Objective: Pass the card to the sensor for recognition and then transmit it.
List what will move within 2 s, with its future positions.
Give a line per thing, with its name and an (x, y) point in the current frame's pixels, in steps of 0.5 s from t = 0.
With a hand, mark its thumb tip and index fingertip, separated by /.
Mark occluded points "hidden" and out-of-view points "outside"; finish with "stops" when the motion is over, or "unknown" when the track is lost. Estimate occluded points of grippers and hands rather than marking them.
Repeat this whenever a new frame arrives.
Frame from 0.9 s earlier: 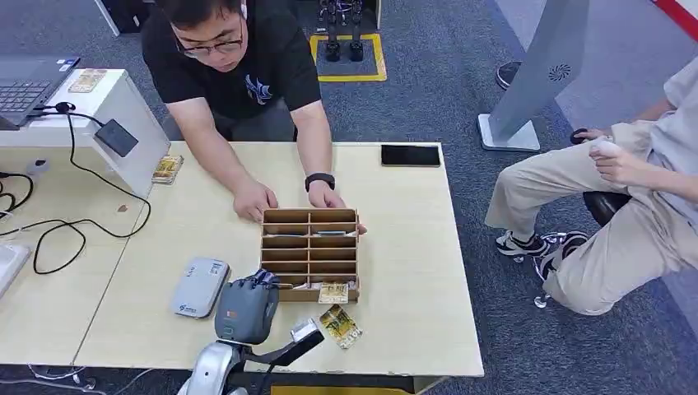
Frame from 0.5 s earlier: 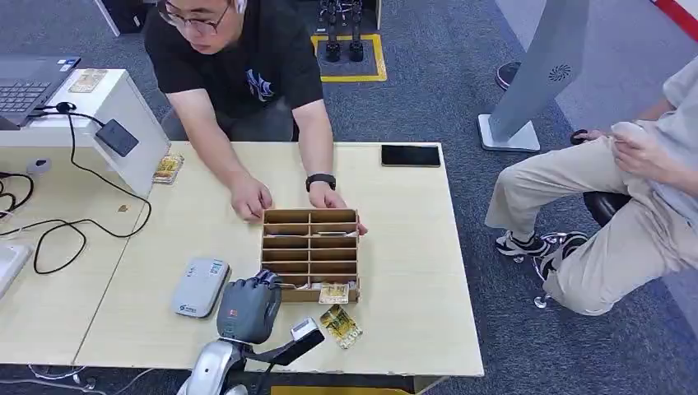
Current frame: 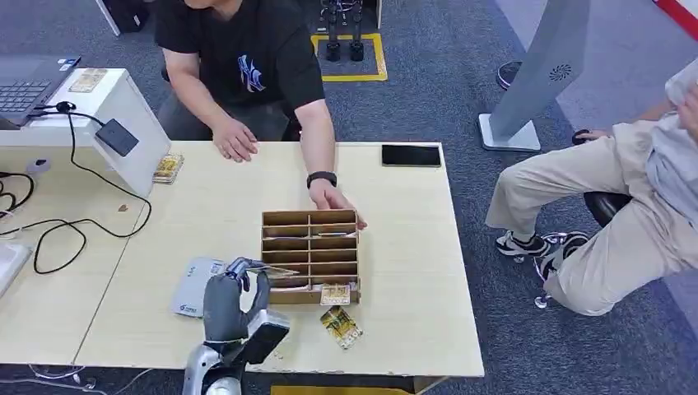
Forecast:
yellow printed card: (277, 271) (220, 230) (190, 182) (198, 148) (204, 150)
white handheld controller: (690, 93) (652, 69) (600, 65) (563, 85) (576, 96)
robot hand: (262, 274)/(264, 264) (207, 236)/(211, 226) (177, 191)/(181, 180) (185, 159)/(177, 144) (190, 165)/(162, 139)
left hand of man in black shirt: (256, 141)/(255, 152) (215, 116)/(214, 127) (192, 102)/(190, 113) stops
right hand of man in black shirt, with watch: (325, 212)/(351, 223) (264, 197)/(292, 216) (217, 172)/(234, 191) (205, 147)/(202, 156) (209, 144)/(205, 151)
right hand of person in grey shirt: (690, 89)/(682, 103) (642, 64)/(634, 77) (587, 59)/(580, 71) (559, 76)/(546, 89) (583, 80)/(557, 103)

